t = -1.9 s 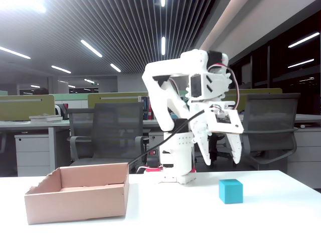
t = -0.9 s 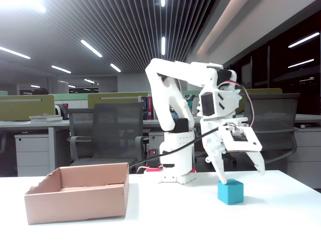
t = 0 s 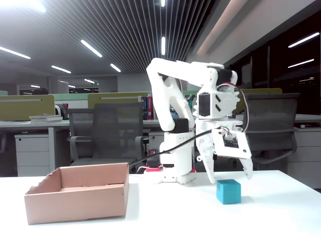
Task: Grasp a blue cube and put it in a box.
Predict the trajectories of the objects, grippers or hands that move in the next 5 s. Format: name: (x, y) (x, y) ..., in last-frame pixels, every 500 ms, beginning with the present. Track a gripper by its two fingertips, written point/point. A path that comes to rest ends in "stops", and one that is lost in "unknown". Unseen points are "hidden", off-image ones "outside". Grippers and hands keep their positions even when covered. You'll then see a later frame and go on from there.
blue cube: (229, 192) (229, 192) (229, 192) (227, 191) (223, 182) (207, 167) (164, 156) (126, 157) (112, 170) (99, 183) (94, 188)
gripper: (220, 185)/(238, 187) (220, 194)/(236, 197) (221, 194)/(230, 196) (221, 193)/(222, 193) (221, 183)/(222, 184) (205, 168)/(207, 168) (159, 156)/(159, 156) (119, 154)/(119, 154) (91, 165)/(90, 165) (94, 184)/(93, 185) (97, 191)/(96, 191)

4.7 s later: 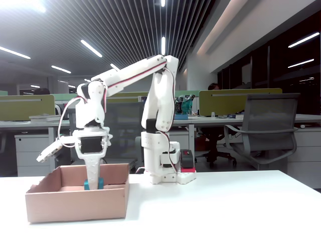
gripper: (95, 191)/(94, 191) (100, 188)/(97, 190) (99, 185)/(86, 192) (90, 159)/(83, 162) (126, 133)/(128, 132) (128, 126)/(128, 124) (137, 136)/(137, 136) (142, 149)/(143, 149) (140, 149)/(141, 149) (138, 164)/(138, 164) (136, 175)/(136, 175)

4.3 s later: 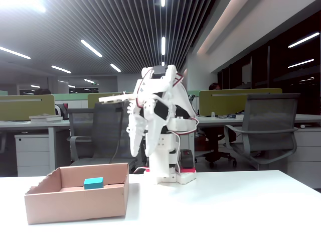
gripper: (138, 160)/(139, 160) (138, 172)/(138, 172) (134, 178)/(134, 178) (132, 186)/(133, 186) (132, 187)/(132, 186) (132, 187)/(132, 187) (132, 187)/(133, 187) (132, 187)/(133, 187) (132, 187)/(133, 187) (135, 188)/(136, 187) (135, 188)/(136, 187)

